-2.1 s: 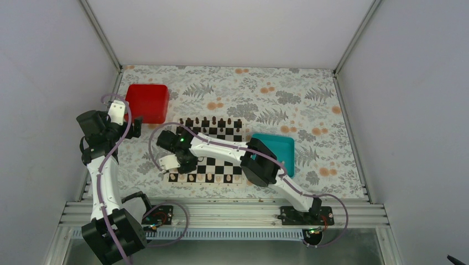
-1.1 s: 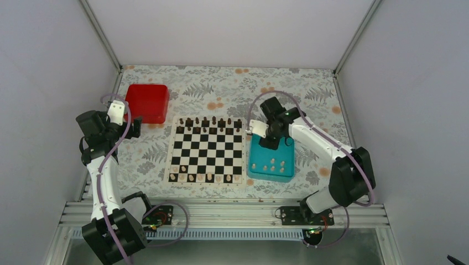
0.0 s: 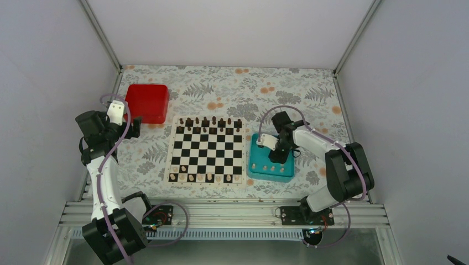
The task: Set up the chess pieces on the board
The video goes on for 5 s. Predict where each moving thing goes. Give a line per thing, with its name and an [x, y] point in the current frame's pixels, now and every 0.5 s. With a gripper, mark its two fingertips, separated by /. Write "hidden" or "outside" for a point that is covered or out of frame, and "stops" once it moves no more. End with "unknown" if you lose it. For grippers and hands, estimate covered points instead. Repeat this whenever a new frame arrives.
robot's right gripper: [273, 161]/[276, 153] [273, 161]/[276, 156] [275, 161]/[276, 158] [257, 138]/[257, 136] [208, 157]/[208, 155] [193, 166]/[193, 164] [193, 168]/[193, 166] [193, 169]/[193, 166] [193, 169]/[192, 166] [193, 171]/[191, 165] [198, 153]/[197, 145]

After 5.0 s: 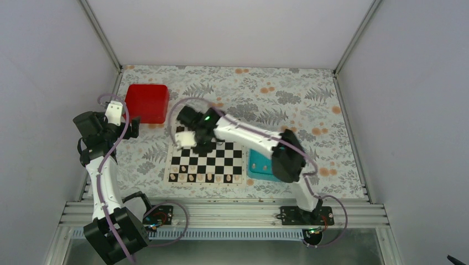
light wooden pawn: hidden hidden [282, 163] hidden hidden hidden hidden hidden hidden hidden [201, 169]
robot's right gripper: [199, 150]/[198, 142] [267, 138]/[271, 128] [283, 163]/[287, 154] [282, 164]/[285, 156] [284, 162]/[284, 160] [268, 140]/[269, 138] [214, 155]/[214, 153] [203, 169]/[202, 167] [202, 170]/[201, 168] [202, 170]/[201, 161] [243, 126]/[243, 125]

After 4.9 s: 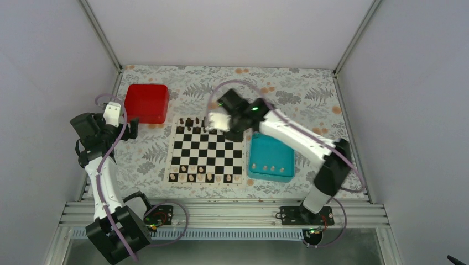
teal tray: [272, 157] [272, 157] [272, 157] [272, 157] [272, 157] [275, 157] [282, 144] [284, 136] stops
light wooden pawn: [282, 170] [282, 170] [282, 170] [282, 170] [282, 170] [285, 170] [295, 151] [297, 141] [296, 138] [296, 138] [297, 135]
light wooden pawn: [273, 168] [273, 168] [273, 168] [273, 168] [273, 168] [275, 168] [286, 152] [290, 144] [290, 142] stops
light wooden pawn: [265, 168] [265, 168] [265, 168] [265, 168] [265, 168] [267, 167] [279, 154] [284, 147] [284, 146] [285, 146] [289, 145]
light wooden pawn: [254, 166] [254, 166] [254, 166] [254, 166] [254, 166] [257, 164] [270, 155] [275, 150] [276, 149] [277, 150] [284, 151]
robot's left gripper: [113, 113]/[138, 119] [112, 115]/[137, 120] [106, 100]/[132, 110] [135, 84]/[156, 100] [186, 80]/[200, 100] [223, 83]/[232, 106] [249, 92]/[255, 114] [259, 91]/[265, 112] [256, 95]/[263, 114] [254, 99]/[261, 118] [254, 107]/[260, 127]
robot's right gripper: [227, 133]/[228, 127] [299, 131]/[299, 131] [294, 135]/[294, 134] [292, 135]/[293, 135] [290, 143]/[291, 143] [293, 148]/[293, 148] [293, 122]/[294, 122] [287, 110]/[287, 109] [301, 146]/[302, 146] [305, 154]/[306, 154] [310, 143]/[310, 143]

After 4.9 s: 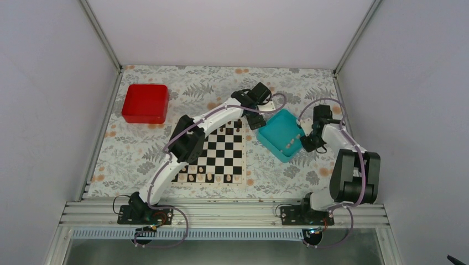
teal tray: [282, 135] [291, 135] [295, 139] [285, 149] [280, 153] stops
light wooden pawn: [298, 136] [296, 127] hidden hidden hidden hidden [267, 143] hidden hidden hidden hidden
light wooden pawn: [292, 141] [297, 134] hidden hidden hidden hidden hidden hidden hidden [276, 145] hidden
light wooden pawn: [288, 146] [298, 140] hidden hidden hidden hidden hidden [284, 146] [284, 146] [284, 146] hidden
light wooden pawn: [281, 152] [300, 148] [307, 149] hidden [296, 149] [295, 149] [295, 149] [295, 149] [295, 149] [295, 149] hidden
robot's left gripper: [254, 106]/[260, 125] [264, 120]/[268, 140] [277, 134]/[277, 155] [285, 147]/[284, 168] [288, 153]/[286, 174] [276, 149]/[269, 176] [190, 83]/[204, 108] [151, 95]/[172, 111] [140, 99]/[163, 112] stops
robot's right gripper: [309, 145]/[310, 145] [312, 126]/[313, 126] [304, 117]/[304, 117] [289, 126]/[289, 126] [278, 127]/[278, 127] [282, 125]/[287, 120] [270, 144]/[274, 138] [266, 142]/[270, 137] [266, 142]/[267, 141] [250, 137]/[251, 136] [222, 159]/[222, 158]

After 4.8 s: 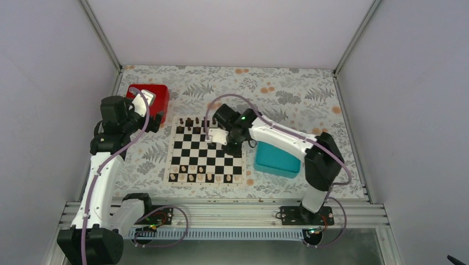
robot's right gripper: [226, 150]/[227, 149] [213, 167]/[213, 165] [208, 172]/[208, 170] [209, 171]/[209, 169] [209, 169]/[209, 168] [209, 169]/[209, 166] [224, 147]/[225, 139] [275, 147]/[280, 139] [275, 146]/[280, 139] [276, 144]/[277, 142] [258, 132]/[258, 131]

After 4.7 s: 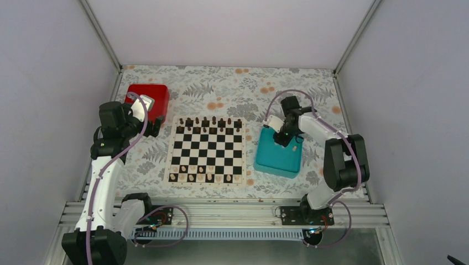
light wooden pawn: [276, 143] hidden hidden hidden hidden hidden [219, 170] stops
robot's right gripper: [276, 141]/[277, 140] [235, 136]/[235, 135] [221, 155]/[221, 154] [218, 164]/[218, 163] [219, 168]/[219, 167] [220, 172]/[220, 166] [255, 142]/[258, 133] [280, 153]/[286, 144] [283, 149]/[289, 143] [282, 146]/[284, 144] [259, 136]/[260, 135]

